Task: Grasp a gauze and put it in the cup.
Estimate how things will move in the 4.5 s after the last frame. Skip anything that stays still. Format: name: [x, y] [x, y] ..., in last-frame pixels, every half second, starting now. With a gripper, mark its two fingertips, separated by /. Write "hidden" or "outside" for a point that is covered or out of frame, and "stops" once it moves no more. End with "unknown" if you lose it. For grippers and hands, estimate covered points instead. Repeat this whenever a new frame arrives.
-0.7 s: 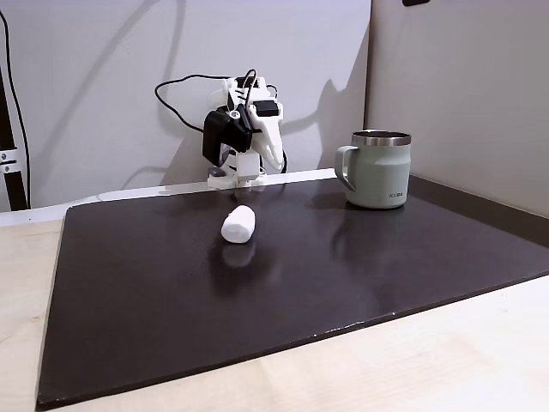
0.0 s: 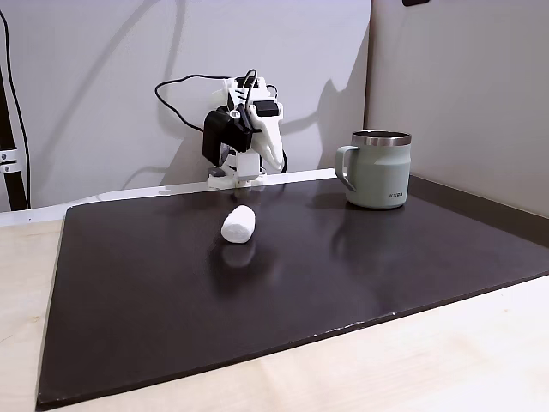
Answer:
white gauze roll: [238, 224] [238, 224] [238, 224] [238, 224] [238, 224] [238, 224] [240, 201] [243, 162] [311, 103] [361, 101]
white robot gripper: [279, 169]/[282, 166] [254, 161]/[273, 156] [230, 152]/[264, 146] [213, 159]/[258, 153] [211, 199]/[257, 199] [219, 227]/[264, 230] [227, 211]/[265, 213] [231, 173]/[259, 174] [301, 117]/[322, 121] [354, 116]/[370, 116]

